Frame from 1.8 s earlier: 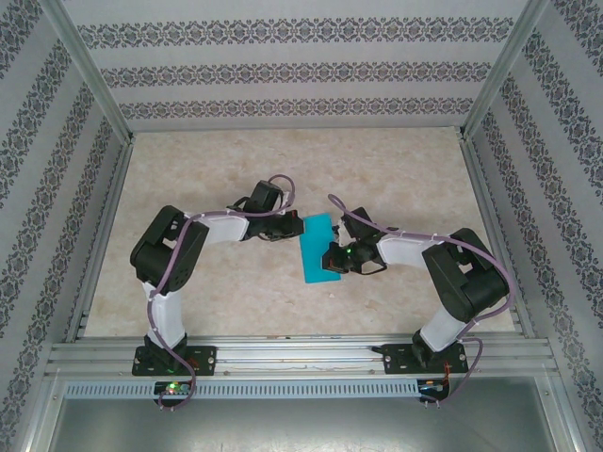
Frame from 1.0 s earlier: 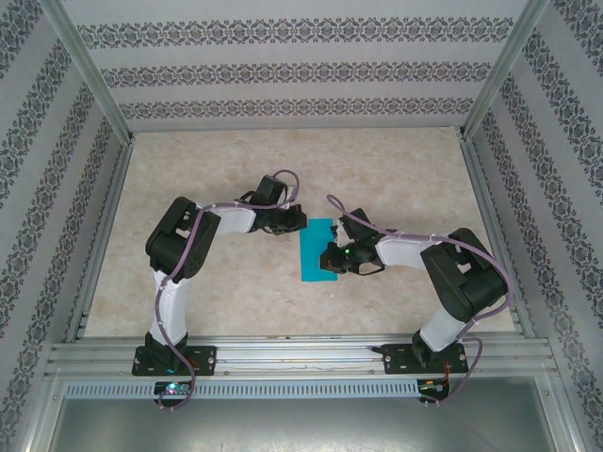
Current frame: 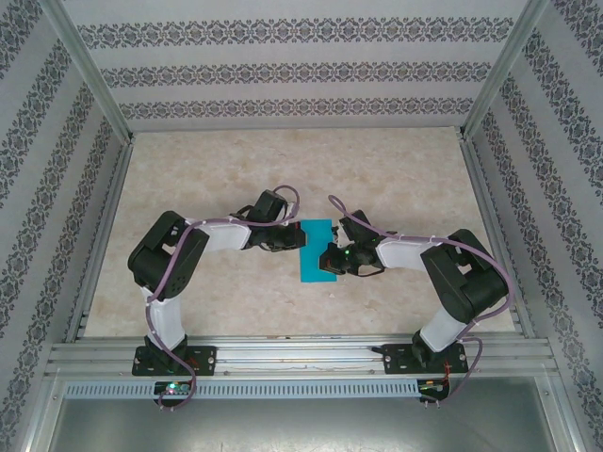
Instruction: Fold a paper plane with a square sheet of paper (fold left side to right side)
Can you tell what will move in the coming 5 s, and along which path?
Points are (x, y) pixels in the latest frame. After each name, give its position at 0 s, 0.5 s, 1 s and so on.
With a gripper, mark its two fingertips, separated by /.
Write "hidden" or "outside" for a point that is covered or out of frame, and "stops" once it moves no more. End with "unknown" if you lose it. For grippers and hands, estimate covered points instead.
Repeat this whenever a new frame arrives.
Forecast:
robot's left gripper: (305, 243)/(305, 243) (304, 246)/(304, 246) (304, 246)/(304, 246) (304, 246)/(304, 246) (304, 246)/(304, 246) (304, 246)/(305, 246) (304, 246)/(305, 245) (312, 249)/(321, 254) (330, 268)/(345, 285) (329, 268)/(336, 276) (331, 273)/(331, 273)
robot's right gripper: (320, 268)/(320, 268) (317, 264)/(323, 266) (329, 266)/(340, 271) (327, 271)/(336, 275) (326, 263)/(334, 268) (325, 249)/(331, 254) (330, 250)/(330, 250) (331, 250)/(331, 250) (333, 252)/(333, 252) (333, 252)/(333, 252) (335, 239)/(340, 243)

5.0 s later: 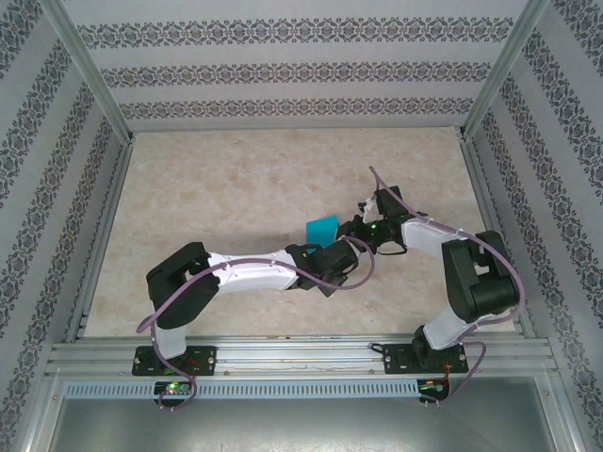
robot's left gripper: (331, 272)/(331, 273) (328, 268)/(328, 268) (330, 266)/(331, 266) (327, 264)/(327, 265) (318, 262)/(319, 262) (314, 261)/(314, 261) stops
robot's right gripper: (335, 239)/(339, 243) (355, 241)/(358, 243) (339, 278)/(339, 278) (336, 280)/(337, 280) (336, 278)/(337, 278) (336, 278)/(336, 278) (336, 278)/(336, 278) (336, 278)/(336, 278) (336, 277)/(337, 278) (326, 256)/(326, 257) (318, 254)/(318, 254)

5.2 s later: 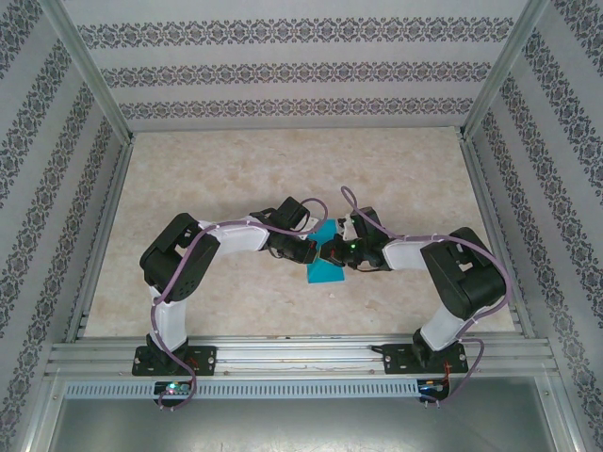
robot's left gripper: (312, 259)/(312, 259) (312, 259)/(312, 259) (302, 249)/(307, 250) (315, 271)/(315, 271) (316, 276)/(316, 276) stops
robot's right gripper: (319, 256)/(319, 256) (320, 259)/(320, 259) (320, 259)/(321, 259) (320, 259)/(320, 259) (320, 259)/(320, 259) (320, 259)/(320, 260) (320, 255)/(320, 255) (316, 259)/(317, 259) (317, 265)/(318, 265) (322, 262)/(322, 262) (334, 253)/(335, 253)

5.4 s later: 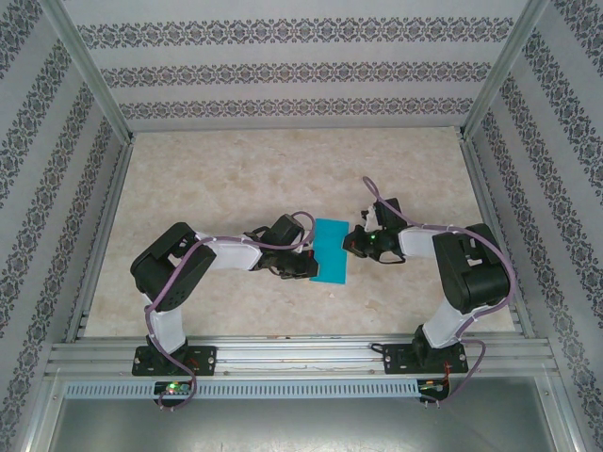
robot's left gripper: (316, 275)/(317, 275) (316, 276)/(316, 276) (316, 276)/(316, 276) (319, 267)/(320, 267) (322, 268)/(323, 268) (319, 273)/(319, 273) (316, 277)/(316, 277) (313, 281)/(313, 281) (303, 283)/(304, 283) (298, 253)/(305, 252) (309, 253)/(315, 252)
robot's right gripper: (344, 247)/(344, 247) (335, 242)/(335, 242) (330, 254)/(330, 254) (329, 254)/(330, 254) (329, 254)/(329, 254) (330, 254)/(330, 254) (330, 254)/(330, 254) (330, 255)/(331, 255) (331, 251)/(331, 251) (338, 223)/(355, 230) (341, 237)/(359, 249)

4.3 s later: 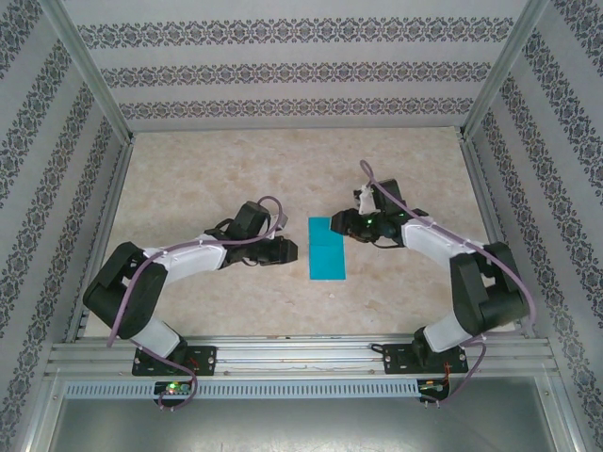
blue folded paper: (327, 249) (327, 249) (326, 247) (325, 246) (325, 243) (329, 224) (335, 177) (316, 165) (312, 170) (309, 177) (296, 202)
robot's left gripper: (292, 258)/(299, 257) (305, 253)/(312, 252) (313, 250)/(313, 250) (309, 244)/(310, 243) (308, 243)/(310, 243) (289, 219)/(302, 218) (264, 191)/(279, 193) (293, 189)/(296, 194) (297, 189)/(297, 192) (296, 195)/(296, 195) (286, 214)/(286, 214)
robot's right gripper: (331, 227)/(341, 232) (341, 235)/(361, 247) (341, 239)/(355, 248) (326, 244)/(337, 249) (321, 244)/(326, 246) (329, 225)/(329, 226) (338, 188)/(338, 188) (319, 182)/(319, 182) (314, 185)/(314, 185) (327, 188)/(330, 183) (354, 204)/(379, 207)

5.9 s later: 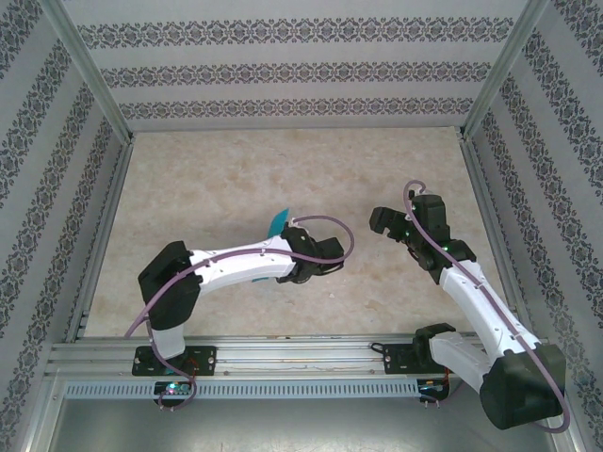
blue folded paper: (273, 247) (281, 253) (290, 258) stops
robot's left gripper: (272, 258)/(272, 258) (283, 266)/(283, 267) (298, 269)/(304, 270) (303, 271)/(323, 273) (308, 255)/(336, 254) (288, 241)/(309, 237) (264, 245)/(281, 238) (255, 246)/(269, 239) (255, 247)/(266, 240) (255, 247)/(266, 241) (257, 252)/(267, 246)
robot's right gripper: (378, 215)/(409, 224) (379, 218)/(409, 228) (378, 219)/(408, 229) (377, 222)/(406, 232) (370, 225)/(397, 235) (357, 229)/(381, 238) (336, 236)/(356, 242) (325, 245)/(334, 248) (313, 258)/(314, 258) (307, 262)/(307, 262) (310, 263)/(310, 263)

